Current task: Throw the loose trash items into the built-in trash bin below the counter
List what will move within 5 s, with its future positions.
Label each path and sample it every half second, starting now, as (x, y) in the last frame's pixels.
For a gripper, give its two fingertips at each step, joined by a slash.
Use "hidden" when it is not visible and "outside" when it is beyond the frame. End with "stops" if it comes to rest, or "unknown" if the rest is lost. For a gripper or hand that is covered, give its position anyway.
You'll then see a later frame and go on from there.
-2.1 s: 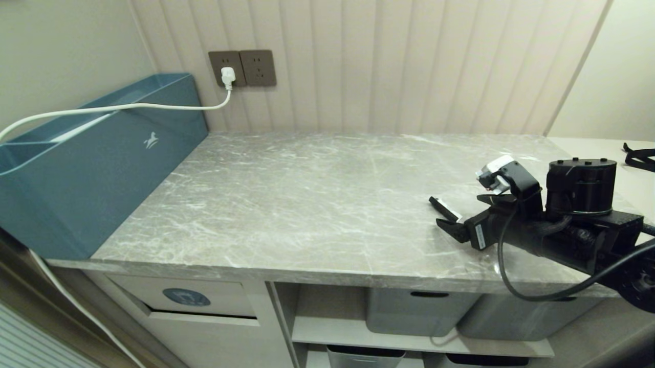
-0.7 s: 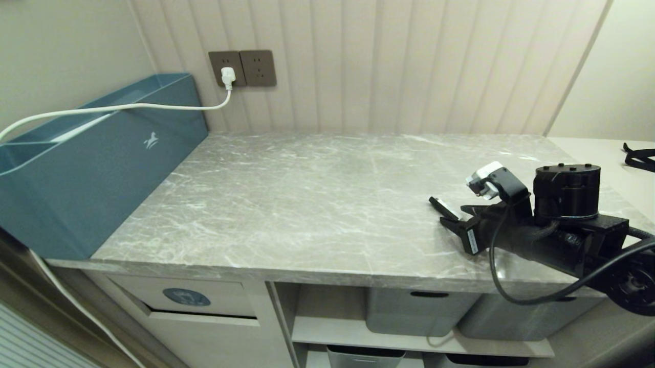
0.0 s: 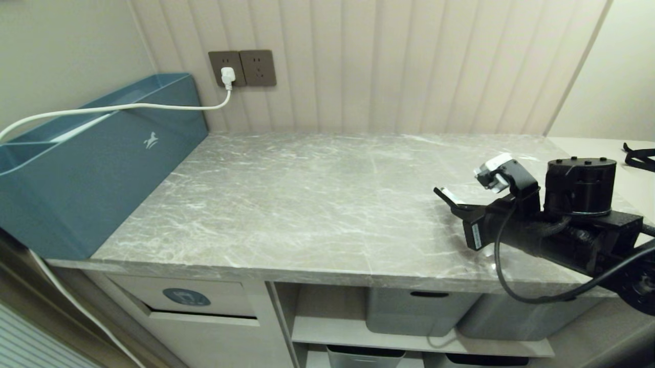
black and white wrapper: (448, 199) (445, 202) (441, 204) (429, 198) (392, 190) (379, 188) (362, 198) (358, 205) (355, 211) (357, 213) (365, 216)
robot's left gripper: outside outside outside outside (139, 139)/(153, 127) (295, 196)/(328, 190) (338, 198)/(379, 196) (347, 191)/(390, 188) (360, 189)/(391, 185) (386, 191)/(387, 191) (386, 190)/(387, 190)
robot's right gripper: (448, 208)/(449, 207) (433, 198)/(434, 197) (449, 234)/(450, 233) (432, 211)/(433, 210) (396, 204)/(397, 203) (384, 203)/(385, 201) (369, 216)/(370, 215) (363, 220)/(364, 218) (360, 227)/(361, 225) (361, 226)/(362, 225) (363, 233)/(378, 215)

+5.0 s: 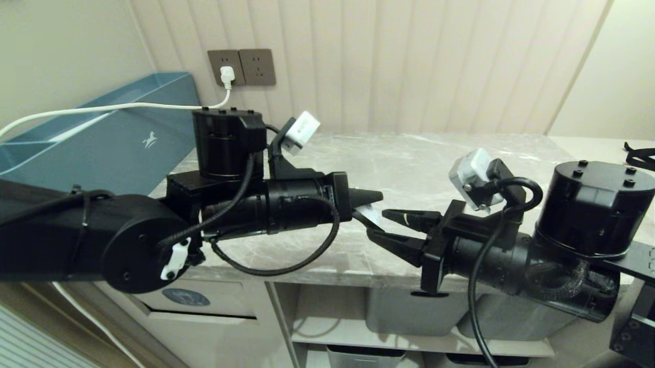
black and white wrapper: (365, 216) (321, 176) (289, 151) (261, 128) (181, 154) (101, 210) (59, 277) hidden hidden hidden hidden
trash bin flap with blue sticker: (186, 296) (186, 296) (186, 296) (186, 296) (186, 296) (186, 296) (186, 296) (185, 295) (184, 292) (172, 278) (155, 256)
robot's left gripper: (386, 190)/(387, 190) (332, 151)/(334, 150) (290, 118)/(291, 117) (268, 97)/(270, 97) (195, 96)/(197, 96) (99, 171)/(101, 171) (64, 286)/(66, 286) (70, 365)/(72, 365) outside outside outside
robot's right gripper: (363, 233)/(378, 215) (416, 218)/(449, 194) (572, 230)/(632, 215) outside outside stops

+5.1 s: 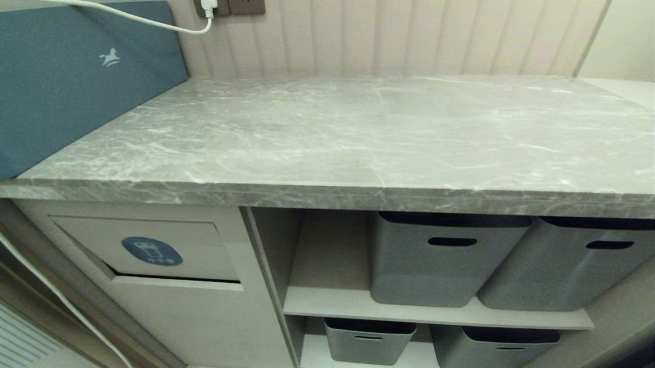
black and white wrapper: hidden hidden hidden (71, 263) (84, 279) (109, 282) (134, 269) (153, 261) (159, 260) (156, 260) (151, 264)
trash bin flap with blue sticker: (150, 249) (132, 225) (130, 222) (130, 222) (130, 222) (130, 222) (130, 221) (131, 217) (134, 212) stops
robot's left gripper: outside outside outside (7, 284)/(9, 284) (106, 245)/(107, 244) (104, 257)/(106, 257) (131, 246)/(133, 245) (157, 241)/(158, 241) (162, 228)/(163, 227) (154, 231)/(176, 222) (146, 229)/(179, 217)

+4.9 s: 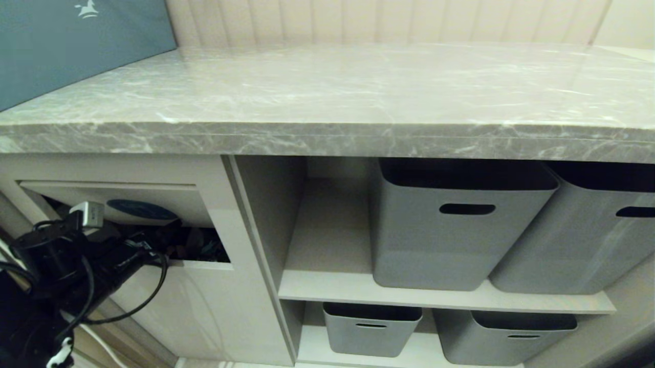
black and white wrapper: (155, 260) (147, 280) (202, 367) stops
trash bin flap with blue sticker: (136, 208) (136, 207) (132, 216) (130, 221) stops
robot's left gripper: (148, 230)/(179, 218) (142, 229)/(178, 215) (129, 242)/(170, 226) (111, 268)/(157, 249) (83, 282)/(123, 261) (42, 275)/(44, 275) (20, 339)/(22, 339) outside outside outside outside

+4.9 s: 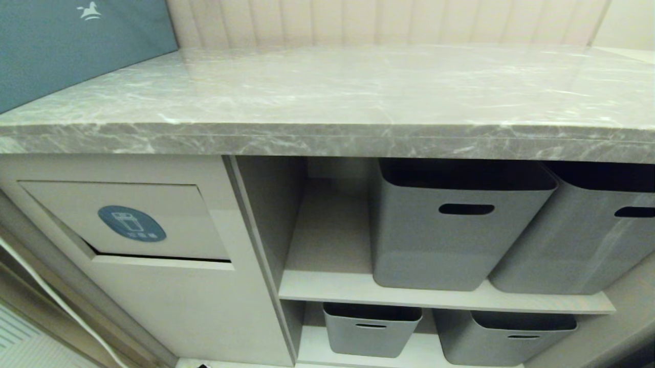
black and white wrapper: (202, 367) (202, 364) (212, 338) (215, 326) (219, 314) (217, 298) (214, 284) (210, 270) (204, 256) (198, 243) (191, 233)
trash bin flap with blue sticker: (130, 222) (135, 217) (167, 184) (172, 173) (178, 162) (156, 144) (126, 126) (85, 105) (32, 85) (28, 69) (23, 84)

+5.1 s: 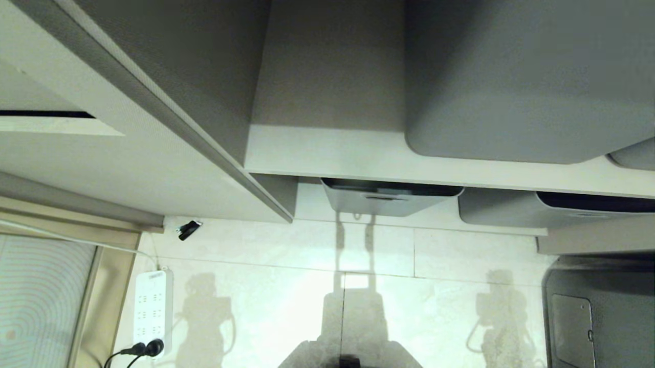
robot's left gripper: outside outside outside (62, 301)/(64, 300) (92, 310)/(119, 298) (120, 293)/(154, 285) (137, 269)/(169, 266) (155, 263)/(185, 264) (160, 248)/(193, 252) (162, 240)/(194, 245) (165, 236)/(196, 242)

